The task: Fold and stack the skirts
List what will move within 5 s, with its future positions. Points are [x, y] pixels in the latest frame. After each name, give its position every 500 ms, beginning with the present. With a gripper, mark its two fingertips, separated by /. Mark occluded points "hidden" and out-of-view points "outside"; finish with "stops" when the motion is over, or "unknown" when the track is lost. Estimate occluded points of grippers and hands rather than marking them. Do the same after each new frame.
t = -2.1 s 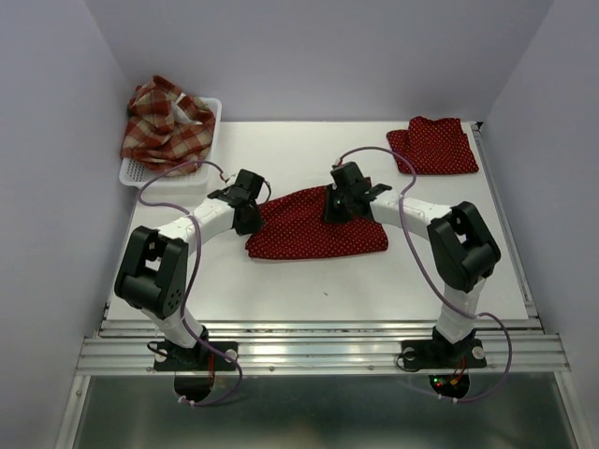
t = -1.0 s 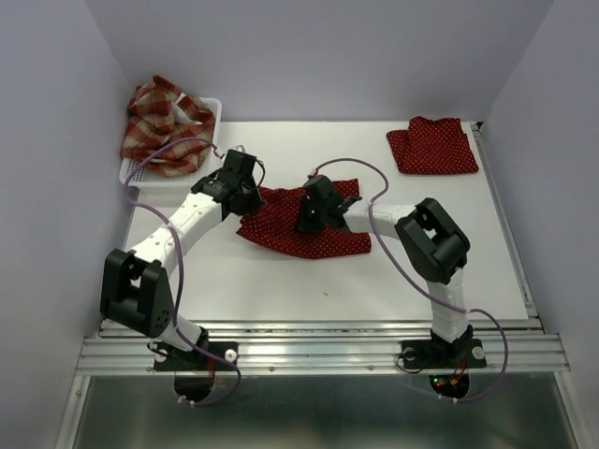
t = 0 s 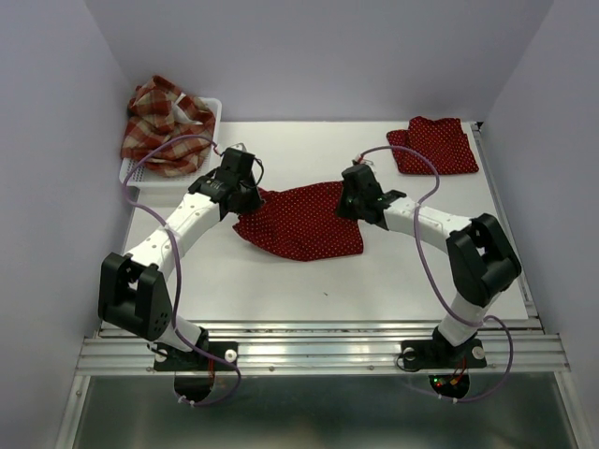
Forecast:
red polka-dot skirt: [302, 223] [308, 221] [314, 220] [320, 222] [325, 224] [326, 224] [328, 224] [328, 224] [328, 224] [330, 223] [342, 235]
robot's left gripper: [258, 205]/[258, 205] [266, 201]/[266, 201] [304, 188]/[304, 188] [335, 191]/[335, 191] [343, 197]/[343, 197] [348, 200]/[348, 200] [353, 213]/[381, 216] [291, 175]/[322, 172] [246, 232]/[274, 223] [247, 228]/[275, 218] [251, 228]/[278, 219]
robot's right gripper: [335, 211]/[337, 212] [344, 228]/[346, 228] [344, 228]/[346, 228] [345, 229]/[346, 229] [353, 228]/[354, 229] [361, 240]/[362, 240] [372, 240]/[376, 242] [348, 207]/[375, 207] [331, 205]/[352, 196] [340, 207]/[341, 207] [360, 241]/[362, 241]

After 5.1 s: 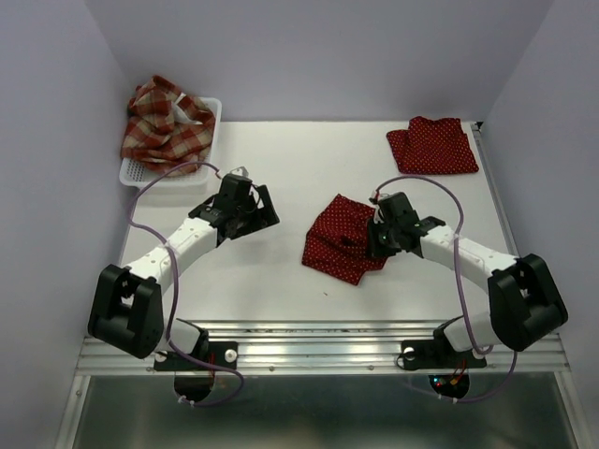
robot's left gripper: [251, 229]/[278, 220] [255, 233]/[282, 224] [286, 241]/[314, 239] [346, 242]/[374, 252] [353, 246]/[381, 256] [352, 253]/[379, 261] [362, 250]/[391, 253] [370, 253]/[378, 253] [348, 257]/[362, 259] [336, 263]/[349, 265] [326, 254]/[355, 260]
robot's right gripper: [364, 255]/[369, 255] [357, 248]/[384, 248] [366, 236]/[392, 242] [376, 249]/[390, 252] [381, 244]/[388, 246] [389, 226]/[389, 226] [384, 226]/[384, 226] [386, 224]/[386, 224] [390, 215]/[390, 215] [400, 218]/[408, 221] [376, 202]/[399, 206]

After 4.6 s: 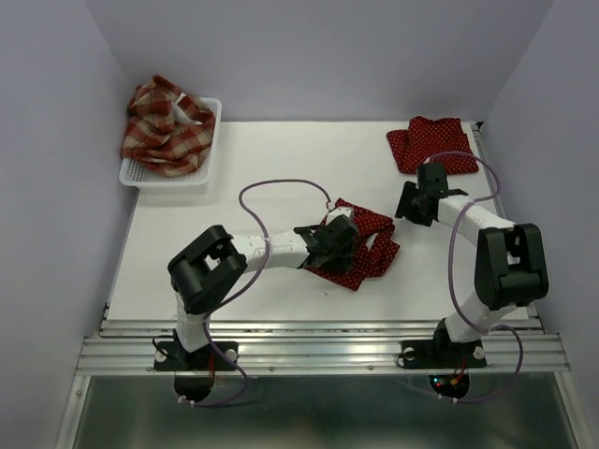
red polka-dot skirt: [354, 244] [350, 246] [347, 248] [346, 248] [346, 248] [354, 257] [354, 257] [354, 257] [352, 248] [344, 207] [339, 195]
robot's left gripper: [335, 264]/[349, 266] [323, 247]/[353, 253] [257, 244]/[286, 238] [256, 242]/[284, 235] [259, 241]/[287, 233] [263, 233]/[291, 226] [283, 237]/[310, 232] [301, 251]/[327, 249] [305, 256]/[331, 255] [267, 240]/[295, 234] [262, 242]/[290, 235]
robot's right gripper: [398, 216]/[414, 220] [371, 208]/[393, 211] [351, 241]/[370, 246] [361, 256]/[364, 257] [369, 271]/[369, 271] [365, 256]/[390, 267] [354, 239]/[379, 251] [348, 227]/[373, 239] [349, 231]/[375, 241] [313, 191]/[331, 180] [333, 148]/[361, 146]

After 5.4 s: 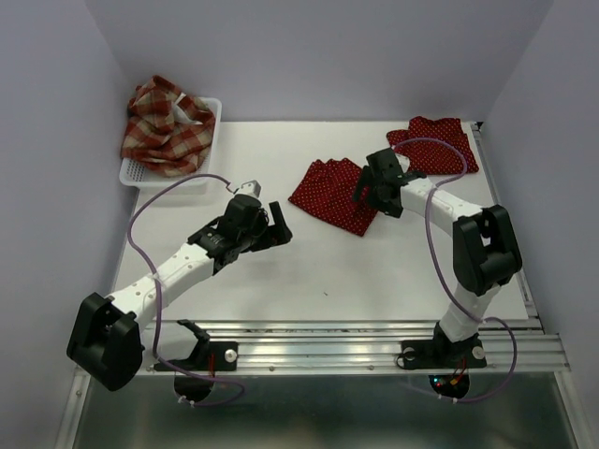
red polka-dot skirt: [339, 195] [339, 195] [351, 179] [369, 160] [403, 133] [418, 135] [432, 139] stops
robot's left gripper: [263, 240]/[291, 234] [266, 240]/[293, 234] [261, 239]/[289, 233] [256, 237]/[284, 230] [255, 236]/[283, 229] [256, 235]/[284, 228] [261, 234]/[289, 227] [265, 234]/[292, 228] [268, 235]/[294, 230] [260, 219]/[288, 212] [148, 141]/[174, 121]
robot's right gripper: [358, 201]/[386, 211] [359, 205]/[378, 214] [364, 185]/[367, 185] [388, 138]/[391, 137] [413, 114]/[415, 113] [433, 107]/[436, 105] [454, 130]/[457, 129] [458, 142]/[483, 147] [460, 124]/[483, 138] [445, 130]/[470, 142] [391, 135]/[420, 140]

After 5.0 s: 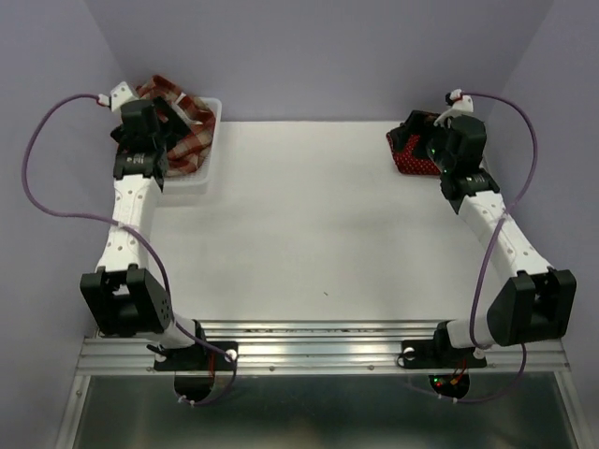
red plaid skirt: [168, 129] [168, 129] [168, 128] [170, 124] [192, 89] [298, 202] [329, 233] [338, 241] [338, 241] [338, 241] [339, 233]
white plastic basket: [172, 146] [172, 146] [173, 145] [176, 144] [198, 161] [204, 166] stops
robot's left gripper: [155, 144]/[181, 124] [169, 142]/[193, 130] [180, 157]/[194, 151] [182, 129]/[182, 129] [155, 2]/[155, 2] [281, 88]/[290, 92] [294, 199]/[322, 198] [243, 239]/[271, 230] [243, 242]/[269, 230] [253, 226]/[274, 216] [268, 224]/[268, 224]
robot's right gripper: [392, 131]/[421, 135] [385, 165]/[412, 172] [389, 173]/[417, 182] [389, 183]/[417, 191] [400, 183]/[427, 192] [419, 195]/[447, 210] [404, 205]/[431, 217] [359, 257]/[387, 257] [300, 325]/[325, 302] [309, 318]/[319, 310] [339, 297]/[339, 297]

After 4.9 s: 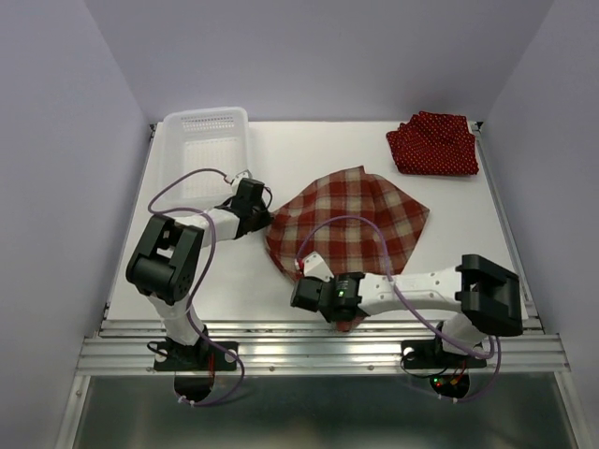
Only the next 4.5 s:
red plaid skirt: [344, 239] [316, 211] [321, 166] [327, 159] [333, 184] [340, 210] [346, 148] [340, 148] [337, 191] [339, 214]
robot's left gripper: [269, 221]/[269, 221] [247, 168]/[247, 168] [244, 92]/[244, 92] [269, 65]/[269, 65] [279, 197]/[279, 197] [264, 220]/[264, 220] [264, 66]/[264, 66] [263, 92]/[263, 92] [250, 237]/[277, 230] [252, 231]/[279, 221]
robot's right gripper: [333, 304]/[333, 304] [354, 248]/[354, 248] [389, 151]/[389, 151] [435, 58]/[435, 58] [413, 190]/[413, 190] [407, 211]/[407, 211] [421, 88]/[421, 88] [426, 104]/[427, 104] [405, 212]/[436, 187] [378, 195]/[404, 190]

